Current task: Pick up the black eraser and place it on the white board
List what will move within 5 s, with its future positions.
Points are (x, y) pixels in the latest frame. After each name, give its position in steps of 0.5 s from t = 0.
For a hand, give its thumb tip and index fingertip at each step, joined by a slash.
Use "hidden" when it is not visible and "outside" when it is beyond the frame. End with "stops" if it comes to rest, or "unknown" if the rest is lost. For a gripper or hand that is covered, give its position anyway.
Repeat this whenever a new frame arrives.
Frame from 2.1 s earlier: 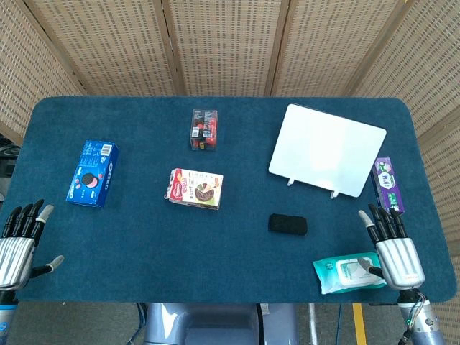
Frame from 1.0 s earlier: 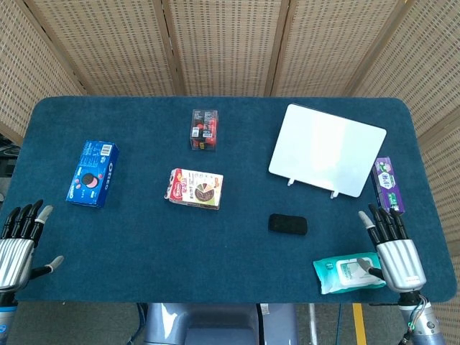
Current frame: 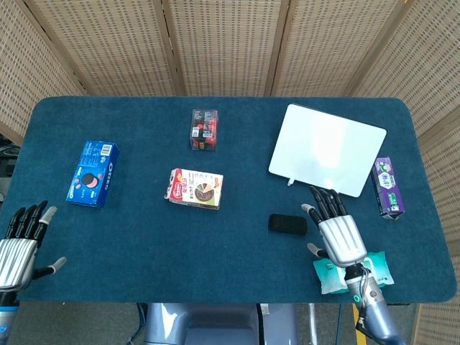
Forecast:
right robot hand: (308, 245)/(303, 206) (280, 244)/(275, 207) (281, 239)/(277, 203) (281, 239)/(278, 206) (282, 238)/(279, 207) (284, 236)/(282, 206) (286, 236)/(285, 206) (288, 236)/(288, 208) (289, 236)/(289, 210) stops

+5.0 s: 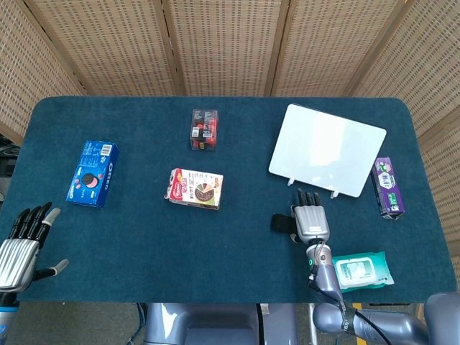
black eraser: (290, 224) (291, 223) (293, 211) (295, 178) (307, 144) (318, 138) (325, 141) (330, 142) (332, 143) stops
right robot hand: (292, 235)/(293, 211) (293, 234)/(294, 210) (294, 222)/(296, 197) (297, 190)/(303, 165) (308, 157)/(318, 134) (318, 151)/(329, 128) (324, 153)/(336, 131) (329, 155)/(340, 133) (331, 155)/(343, 133) stops

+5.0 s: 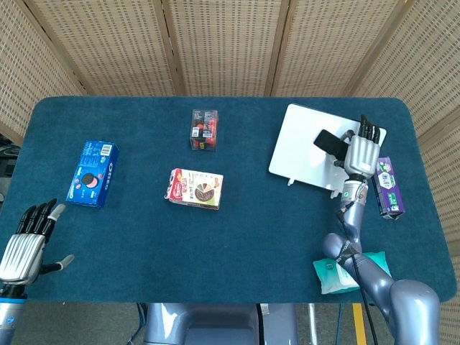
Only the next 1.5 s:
left robot hand: (73, 256)/(64, 205) (71, 256)/(62, 205) (69, 255)/(58, 204) (67, 256)/(54, 205)
right robot hand: (333, 158)/(345, 135) (331, 158)/(345, 133) (334, 167)/(352, 133) (341, 190)/(362, 147)

